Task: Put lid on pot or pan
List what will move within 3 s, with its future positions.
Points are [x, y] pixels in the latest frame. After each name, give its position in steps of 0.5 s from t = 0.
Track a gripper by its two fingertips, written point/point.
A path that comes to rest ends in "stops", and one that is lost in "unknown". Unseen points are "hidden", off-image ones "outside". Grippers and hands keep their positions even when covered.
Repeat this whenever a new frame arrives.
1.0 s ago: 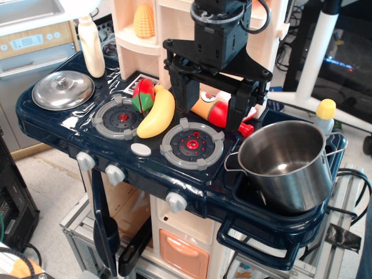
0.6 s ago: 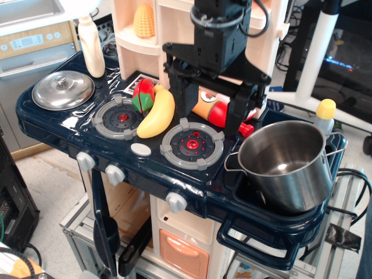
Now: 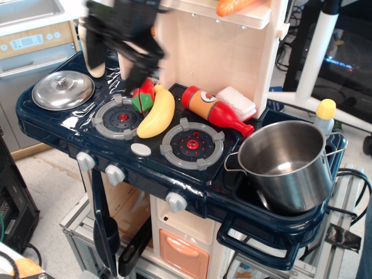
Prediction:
round metal lid: [63, 90] [63, 90] [63, 90] [62, 89] [60, 91] [132, 53] [236, 83]
black robot gripper: [94, 67]/[130, 92] [64, 66]/[88, 89] [49, 71]/[66, 91] [62, 84]/[68, 93] [58, 84]/[65, 93] [129, 45]/[137, 51] [228, 78]/[239, 80]

